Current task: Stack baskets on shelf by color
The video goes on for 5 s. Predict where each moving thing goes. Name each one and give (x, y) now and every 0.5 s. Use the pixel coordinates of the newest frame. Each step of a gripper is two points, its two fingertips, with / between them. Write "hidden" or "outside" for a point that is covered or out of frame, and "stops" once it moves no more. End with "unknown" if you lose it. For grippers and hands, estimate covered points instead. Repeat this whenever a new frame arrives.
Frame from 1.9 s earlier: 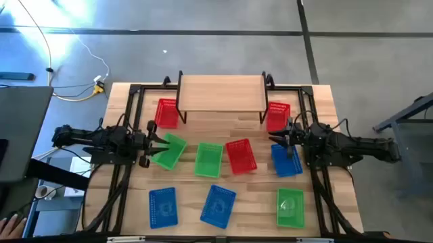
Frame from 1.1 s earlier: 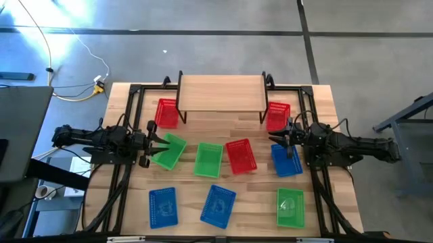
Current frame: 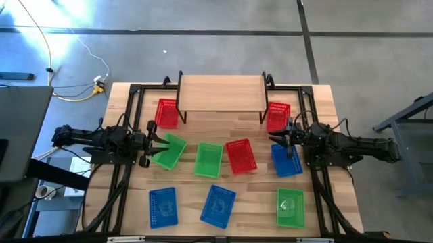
robot's right gripper: (268, 138)/(268, 134) (268, 138)/(268, 134) (268, 138)/(268, 134) (268, 138)/(268, 134) (269, 133)/(269, 130) (279, 120)/(279, 117) (278, 113)/(278, 110) (260, 122)/(261, 120) (256, 133)/(259, 132) (252, 143)/(254, 141) (249, 152)/(254, 149)

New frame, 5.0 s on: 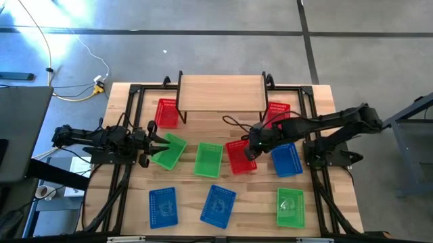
red plastic basket: (241, 156) (241, 156) (241, 156) (243, 159) (243, 154) (237, 144) (229, 120) (232, 80) (227, 82) (226, 86) (225, 88)
robot's right gripper: (249, 152)/(254, 149) (251, 156)/(257, 152) (250, 157)/(255, 154) (252, 155)/(253, 154) (253, 151)/(253, 151) (246, 143)/(246, 143) (238, 118)/(238, 118) (242, 82)/(242, 82) (236, 87)/(236, 87) (235, 92)/(235, 92) (235, 93)/(235, 93)

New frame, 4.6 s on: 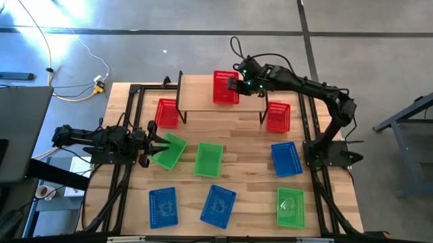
robot's left gripper: (170, 144)/(169, 148) (170, 144)/(169, 148) (170, 144)/(169, 148) (170, 144)/(169, 148) (170, 144)/(169, 148) (170, 144)/(169, 148) (170, 144)/(169, 148) (169, 136)/(168, 140) (165, 126)/(166, 130) (160, 136)/(162, 138) (158, 139)/(161, 141)
robot's right gripper: (235, 92)/(235, 92) (235, 93)/(235, 93) (234, 92)/(236, 92) (232, 92)/(234, 92) (246, 94)/(248, 94) (239, 99)/(242, 98) (234, 101)/(237, 101) (244, 97)/(246, 96) (250, 92)/(252, 91) (255, 85)/(257, 83) (257, 86)/(259, 84)

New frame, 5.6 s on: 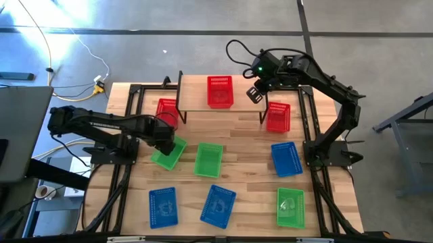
green plastic basket: (169, 151) (169, 151) (170, 151) (171, 150) (180, 142) (186, 118) (188, 89) (190, 82) (192, 82) (192, 86) (192, 88)
robot's left gripper: (158, 142)/(161, 144) (159, 143)/(162, 145) (160, 145)/(160, 145) (163, 142)/(163, 142) (174, 136)/(174, 137) (180, 112)/(180, 112) (178, 82)/(178, 82) (180, 76)/(180, 76) (182, 81)/(183, 81) (182, 86)/(182, 86) (181, 88)/(181, 88)

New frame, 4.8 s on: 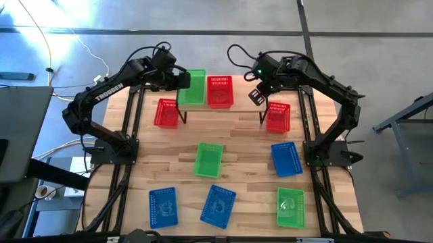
robot's left gripper: (182, 87)/(182, 87) (184, 90)/(184, 90) (183, 89)/(183, 89) (182, 89)/(184, 89) (183, 88)/(185, 88) (183, 88)/(185, 88) (178, 82)/(180, 82) (179, 85)/(181, 87) (184, 99)/(185, 101) (188, 114)/(189, 116) (190, 127)/(191, 129)
robot's right gripper: (261, 90)/(263, 88) (259, 94)/(261, 92) (257, 97)/(259, 95) (257, 97)/(259, 95) (257, 97)/(259, 95) (257, 97)/(259, 95) (259, 98)/(261, 96) (259, 112)/(261, 110) (273, 132)/(275, 130) (278, 147)/(281, 146) (284, 152)/(286, 151)

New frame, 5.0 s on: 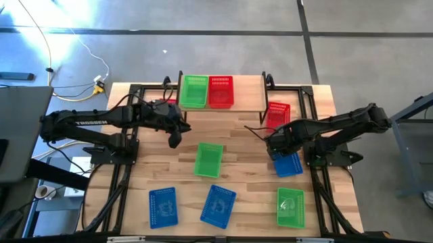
blue plastic basket: (286, 159) (286, 159) (286, 159) (286, 159) (279, 162) (278, 163) (271, 161) (261, 156) (250, 132) (250, 101) (253, 85)
robot's right gripper: (284, 152)/(286, 151) (287, 150)/(292, 148) (293, 153)/(298, 151) (293, 156)/(297, 154) (290, 160)/(293, 159) (287, 160)/(288, 159) (284, 157)/(284, 157) (269, 150)/(269, 150) (257, 125)/(257, 125) (260, 96)/(260, 96) (262, 72)/(262, 72)

